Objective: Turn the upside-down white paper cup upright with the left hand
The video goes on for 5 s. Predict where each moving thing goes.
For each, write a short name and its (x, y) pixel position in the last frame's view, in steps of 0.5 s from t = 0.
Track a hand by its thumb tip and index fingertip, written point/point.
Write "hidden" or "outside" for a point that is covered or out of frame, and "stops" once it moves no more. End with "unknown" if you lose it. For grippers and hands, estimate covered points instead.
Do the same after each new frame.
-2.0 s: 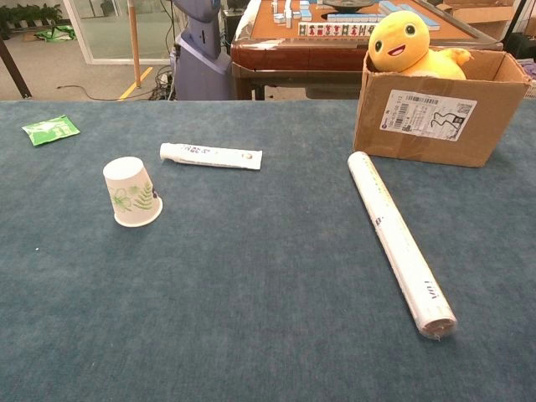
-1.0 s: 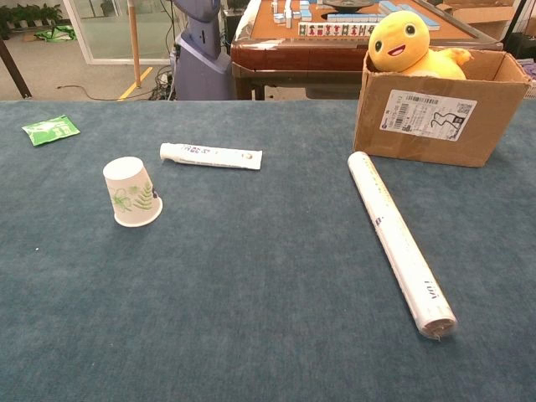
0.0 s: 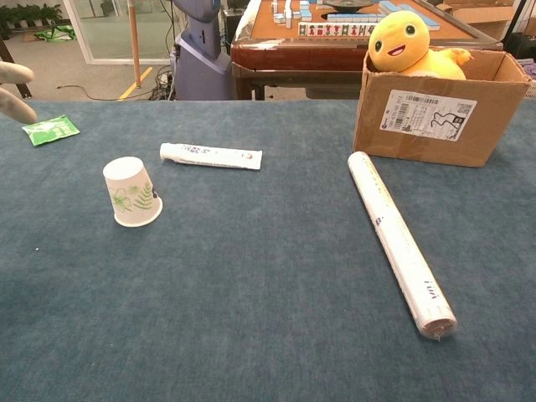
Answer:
left robot hand: (0, 205)/(34, 120) (69, 209)/(119, 128) (108, 202)/(159, 132) (125, 199)/(170, 143) (123, 200)/(164, 156) (120, 195)/(155, 160) (114, 195)/(142, 163) (109, 194)/(131, 163) (112, 202)/(127, 169) (124, 206)/(130, 173) (120, 202)/(122, 172)

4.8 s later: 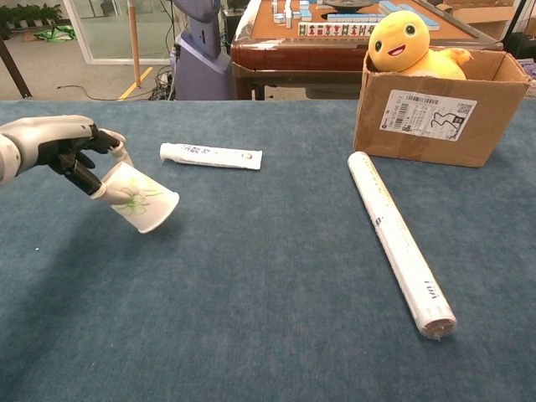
white paper cup with green leaf print: (138, 197) (116, 203) (103, 208) (95, 212) (95, 212) (95, 212) (95, 212) (95, 212) (93, 213) (98, 208) (102, 187)
left robot hand: (131, 199)/(131, 168) (103, 207)/(110, 179) (89, 201)/(109, 161) (81, 207)/(117, 152) (87, 224)/(129, 159) (95, 229)/(130, 168) (100, 229)/(125, 179) (98, 231)/(117, 188) (97, 224)/(111, 189) (101, 213)/(110, 179) (104, 190)/(103, 156)

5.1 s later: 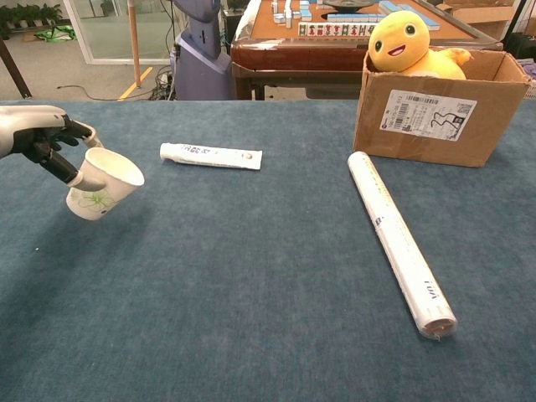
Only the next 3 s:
white paper cup with green leaf print: (103, 183) (100, 173) (96, 164) (88, 184) (83, 191) stops
left robot hand: (105, 185)/(101, 151) (100, 173)/(89, 141) (95, 164)/(81, 133) (84, 184)/(81, 152) (64, 162)/(65, 127) (2, 110)/(13, 64) outside

